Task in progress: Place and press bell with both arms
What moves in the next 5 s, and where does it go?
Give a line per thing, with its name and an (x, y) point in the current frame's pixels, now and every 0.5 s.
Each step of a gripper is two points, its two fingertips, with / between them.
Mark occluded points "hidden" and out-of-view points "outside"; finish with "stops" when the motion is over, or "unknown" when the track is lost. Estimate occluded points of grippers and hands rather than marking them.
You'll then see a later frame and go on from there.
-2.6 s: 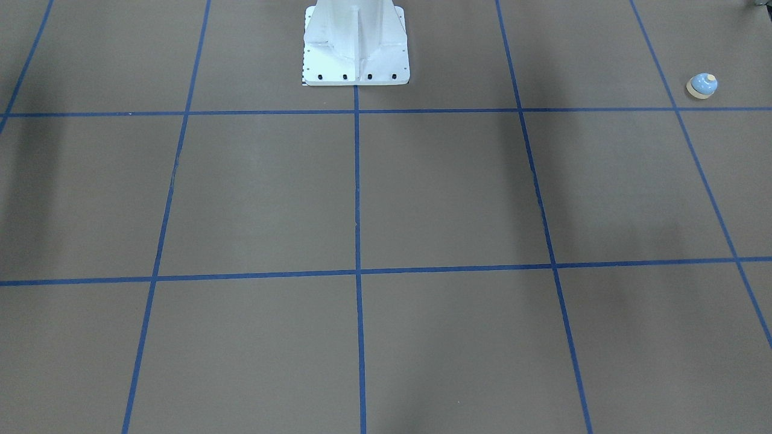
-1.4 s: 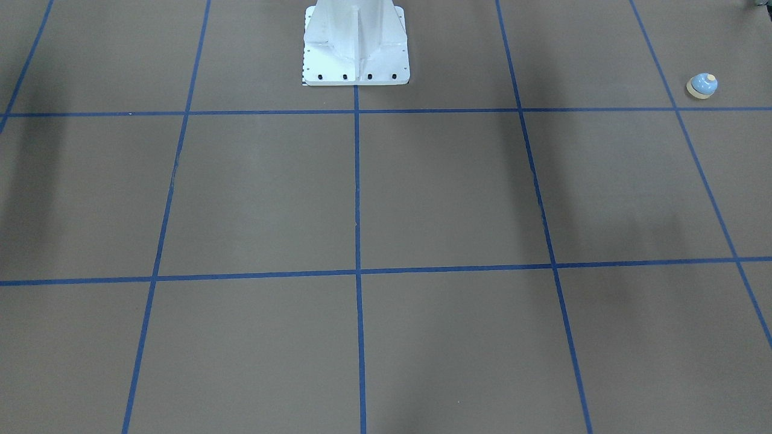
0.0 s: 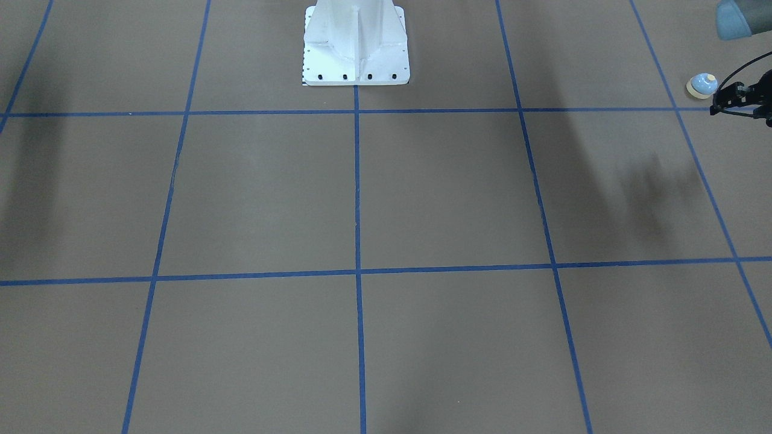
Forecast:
small blue bell: (702, 86) (702, 86) (702, 86) (702, 86) (702, 86) (702, 86) (702, 86) (702, 86) (702, 86) (689, 85) (664, 95)
robot's left gripper: (752, 116)/(712, 112) (747, 100)/(711, 94) (745, 87)/(710, 82) (732, 86)/(699, 82) (723, 88)/(691, 82) (720, 92)/(688, 85) (717, 93)/(686, 85) (717, 91)/(687, 84) (710, 90)/(687, 84) (707, 75)/(684, 69) (682, 87)/(657, 83)

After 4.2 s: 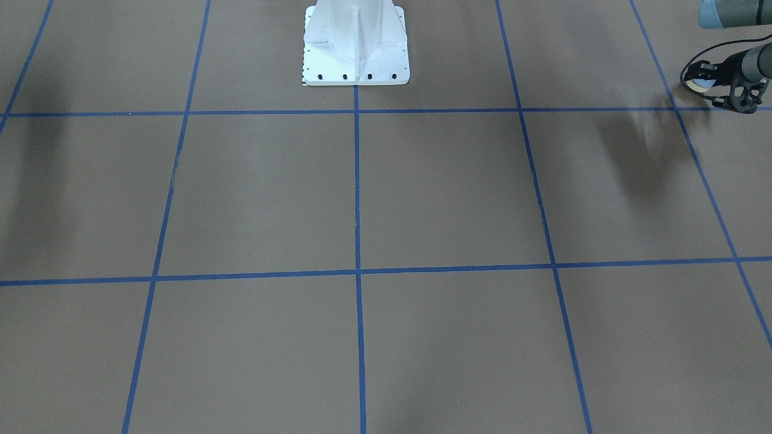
small blue bell: (702, 80) (677, 90) (654, 99) hidden hidden hidden hidden hidden hidden hidden (352, 222)
robot's left gripper: (708, 83)/(686, 77) (699, 77)/(676, 71) (660, 102)/(633, 97) (556, 139)/(528, 132) (418, 183)/(388, 181) (375, 206)/(345, 206) (368, 209)/(339, 209) (368, 211)/(338, 211) (369, 214)/(340, 214) (375, 214)/(335, 215) (383, 211)/(340, 212)

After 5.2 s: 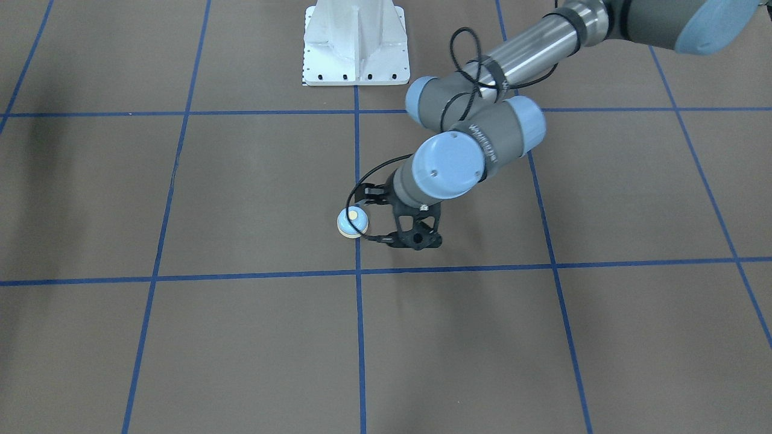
robot's left gripper: (411, 201)/(368, 199) (524, 167)/(487, 162) (599, 151)/(565, 145) (654, 148)/(619, 140) (661, 146)/(625, 137) (661, 145)/(625, 137) (661, 145)/(625, 137) (661, 145)/(625, 137) (661, 145)/(624, 137) (661, 145)/(625, 137) (684, 146)/(647, 138)
robot's right gripper: outside (85, 174)/(43, 181) (242, 174)/(237, 175) (351, 196)/(351, 196) (362, 213)/(362, 213) (353, 217)/(353, 217) (350, 218)/(350, 218) (350, 218)/(350, 218) (351, 214)/(351, 214) (297, 206)/(297, 206) (157, 186)/(156, 186)

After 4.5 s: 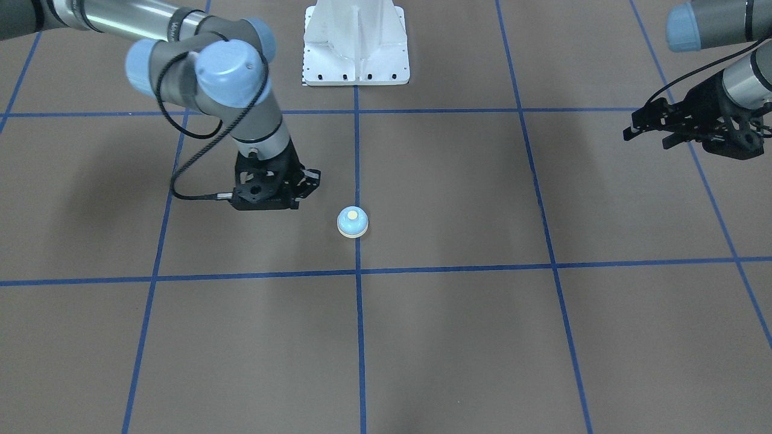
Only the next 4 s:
robot's left gripper: (661, 145)/(625, 137) (686, 146)/(649, 138) (767, 138)/(724, 129) outside outside outside outside stops
robot's right gripper: (293, 205)/(293, 205) (150, 185)/(149, 185) outside outside outside outside outside outside outside

